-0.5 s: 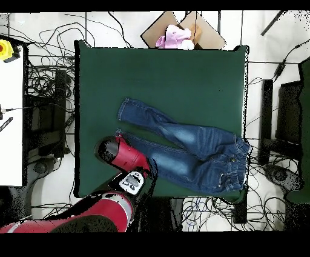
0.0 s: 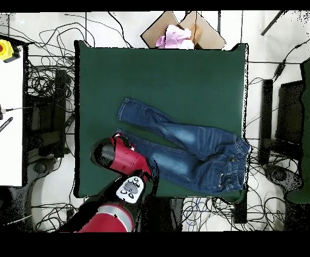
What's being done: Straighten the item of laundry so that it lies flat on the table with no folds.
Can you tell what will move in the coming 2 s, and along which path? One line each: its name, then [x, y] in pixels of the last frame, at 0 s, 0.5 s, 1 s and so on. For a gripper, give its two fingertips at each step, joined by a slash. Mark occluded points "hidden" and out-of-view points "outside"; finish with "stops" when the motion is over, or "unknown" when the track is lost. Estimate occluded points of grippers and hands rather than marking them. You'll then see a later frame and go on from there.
gripper: [127, 138]/[133, 143] [123, 135]/[130, 141] [136, 131]/[143, 137] [146, 128]/[152, 133] [144, 126]/[150, 131]

